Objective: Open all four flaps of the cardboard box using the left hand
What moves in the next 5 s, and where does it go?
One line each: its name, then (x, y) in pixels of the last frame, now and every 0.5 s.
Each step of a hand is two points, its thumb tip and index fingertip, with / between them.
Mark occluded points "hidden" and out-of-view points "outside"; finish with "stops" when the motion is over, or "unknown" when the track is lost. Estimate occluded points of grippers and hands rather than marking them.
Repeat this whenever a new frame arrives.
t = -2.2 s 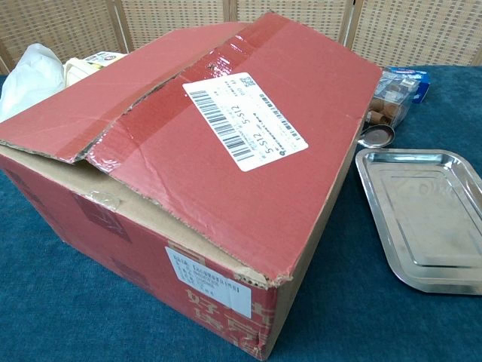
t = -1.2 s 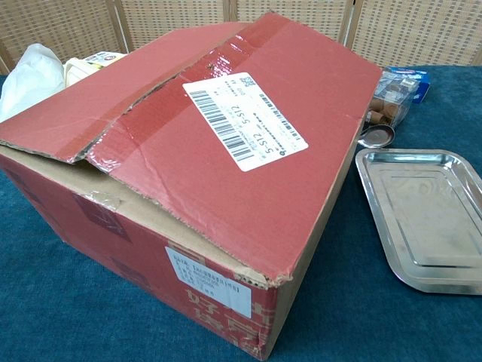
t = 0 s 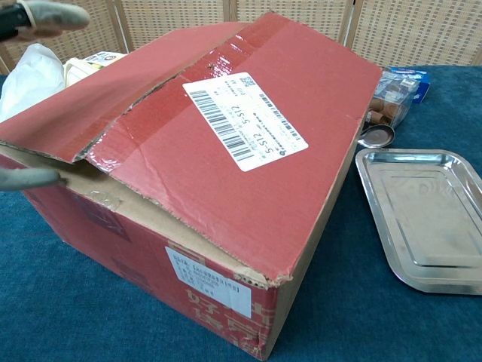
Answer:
five-fingered robot hand: (56, 176)/(86, 18) (63, 161)/(89, 5) (50, 124)/(75, 0) (25, 81)/(53, 0) outside outside outside outside (0, 75)/(69, 17) (28, 105)/(107, 43) (92, 115)/(180, 28)

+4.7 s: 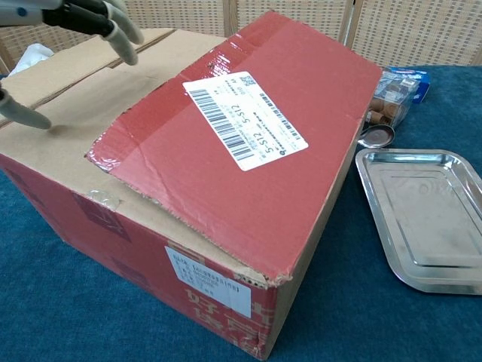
five-fingered robot hand: (47, 124)/(133, 60) (122, 109)/(211, 7) (192, 102)/(279, 0) (234, 66)/(312, 0) (303, 38)/(367, 0) (390, 39)/(438, 0) (408, 75)/(458, 0) (351, 78)/(407, 0) (236, 84)/(305, 0) (184, 98)/(259, 0) (182, 85)/(255, 0)

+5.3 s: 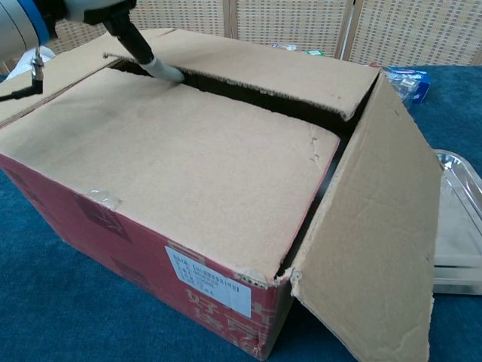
five-fingered robot hand: (181, 78)/(252, 0) (182, 38)/(252, 0) outside outside outside outside (138, 27)/(159, 1) (164, 19)/(144, 12) (192, 5)/(148, 30) (208, 7)/(167, 53) (221, 28)/(179, 72)

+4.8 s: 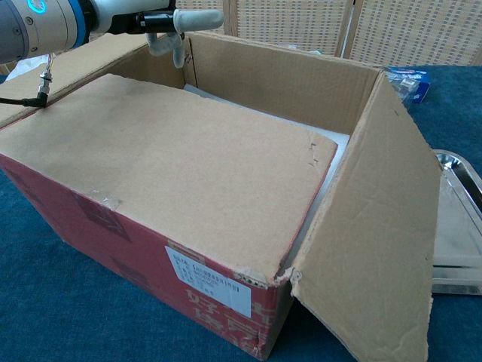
five-fingered robot hand: (220, 18)/(178, 65) (221, 42)/(179, 83) (222, 49)/(175, 85) (217, 42)/(165, 84) (209, 26)/(162, 71) (193, 0)/(147, 37) (177, 0)/(132, 9) outside outside outside outside

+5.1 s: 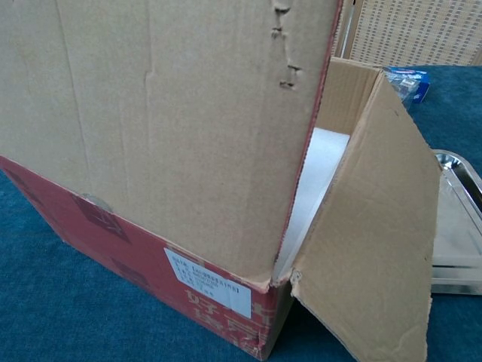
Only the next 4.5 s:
five-fingered robot hand: outside outside outside outside (34, 0)/(0, 103) (59, 0)/(7, 119) (107, 0)/(43, 90) (131, 0)/(85, 5) (83, 0)/(41, 4) outside

